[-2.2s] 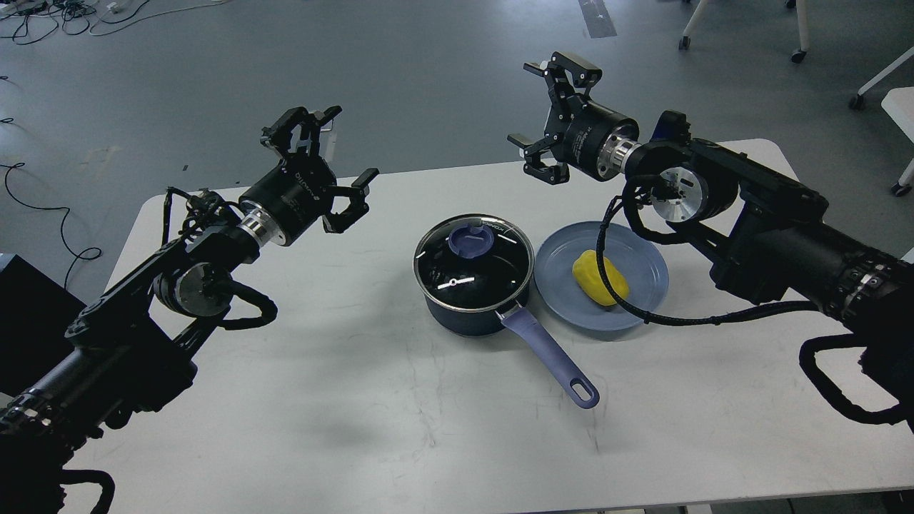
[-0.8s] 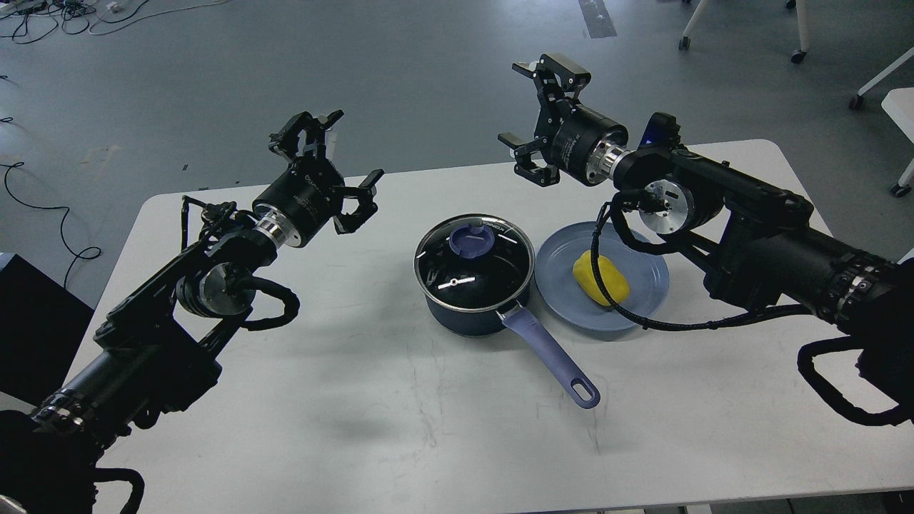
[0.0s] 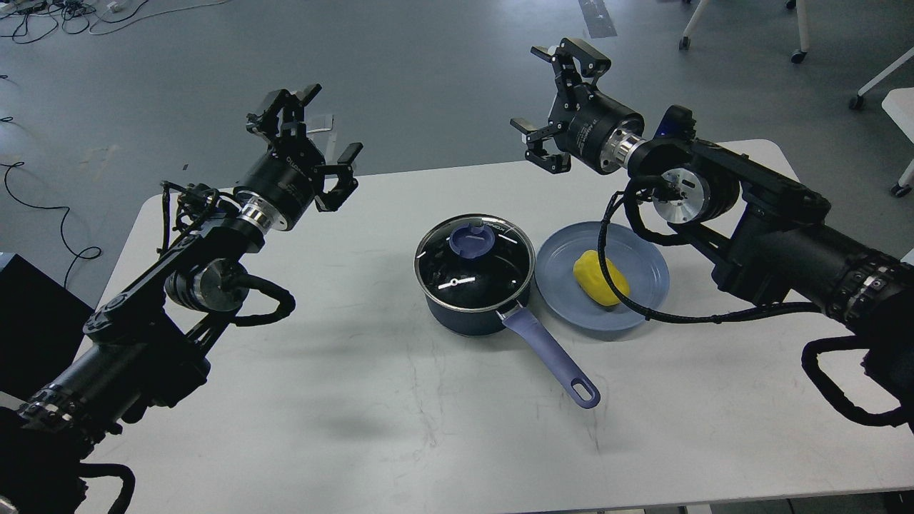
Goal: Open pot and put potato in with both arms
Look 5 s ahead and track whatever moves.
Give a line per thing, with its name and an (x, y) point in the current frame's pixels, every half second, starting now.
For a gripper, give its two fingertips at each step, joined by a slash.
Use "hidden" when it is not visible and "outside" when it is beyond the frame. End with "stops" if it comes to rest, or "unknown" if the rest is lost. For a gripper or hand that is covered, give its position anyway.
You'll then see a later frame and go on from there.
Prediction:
glass lid with blue knob: (474, 261) (474, 261) (474, 261) (474, 261) (474, 261) (474, 261) (474, 261) (470, 252) (447, 231) (352, 235) (292, 280)
robot's left gripper: (311, 77)/(351, 130) (421, 95)/(390, 105) (515, 218)/(476, 178) (514, 233)/(476, 191) (500, 262)/(465, 219) (499, 267)/(468, 231) (495, 254)/(481, 238) (488, 251)/(478, 239) (460, 210)/(449, 198) (342, 204)/(330, 194) (290, 269)/(277, 261)
robot's right gripper: (536, 51)/(515, 117) (651, 31)/(621, 96) (703, 26)/(669, 92) (712, 23)/(678, 89) (712, 25)/(677, 90) (711, 28)/(678, 93) (711, 35)/(678, 99) (710, 39)/(678, 103) (708, 37)/(676, 102) stops

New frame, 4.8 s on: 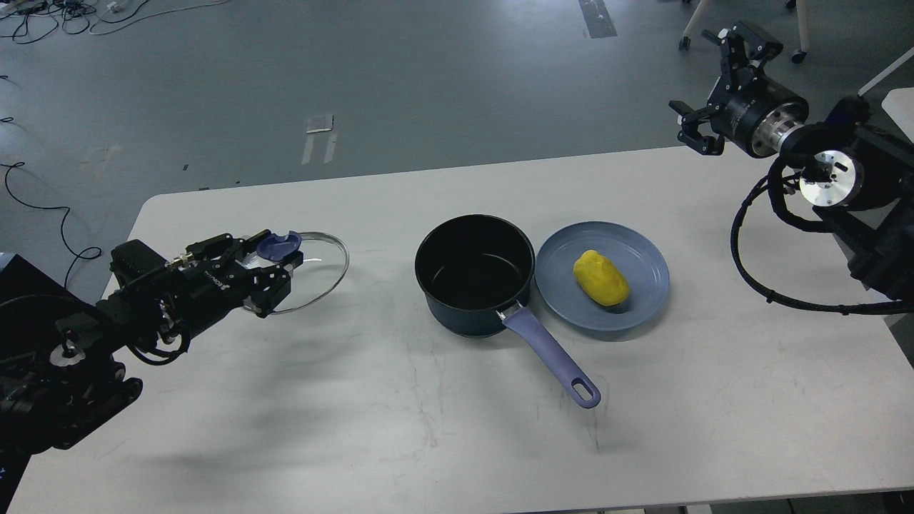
glass lid with blue knob: (296, 271) (284, 297) (303, 310) stops
robot's left gripper: (303, 253)/(290, 245) (292, 280)/(278, 272) (321, 307)/(280, 287) (316, 315)/(274, 297) (251, 220)/(203, 210) outside/(167, 11) (281, 14)/(321, 80) (284, 21)/(329, 86) (279, 28)/(324, 92) (269, 27)/(315, 91) (258, 27)/(304, 91)
robot's right gripper: (702, 33)/(670, 97) (702, 32)/(670, 97) (707, 35)/(675, 99) (709, 38)/(677, 102) (713, 25)/(680, 91) (675, 21)/(655, 91) (604, 45)/(616, 105) (566, 150)/(603, 149) (595, 228)/(629, 199) (588, 283)/(619, 256) (592, 295)/(599, 288)

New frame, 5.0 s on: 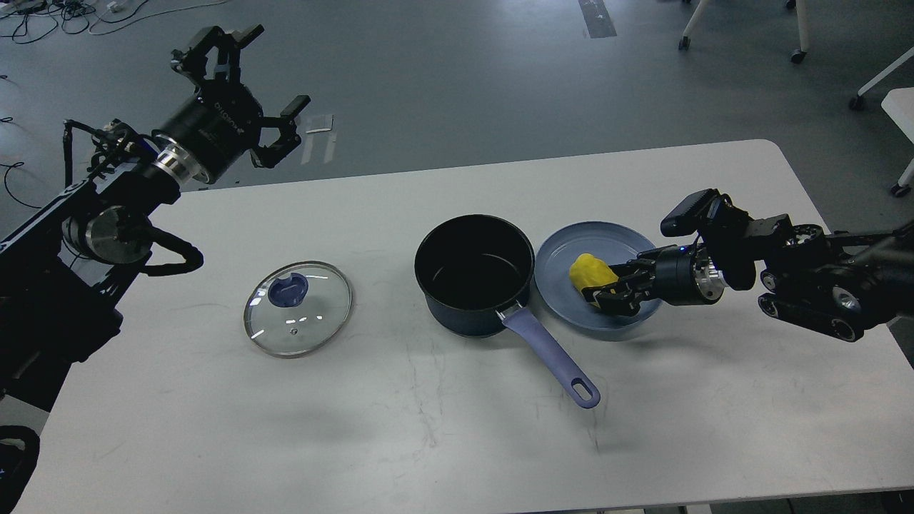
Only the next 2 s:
yellow potato: (597, 278) (548, 224) (482, 201) (452, 252) (446, 263)
robot's right gripper: (590, 294)/(602, 284) (594, 228)/(597, 225) (481, 217)/(492, 203) (449, 239)/(485, 212) (487, 7)/(503, 69)

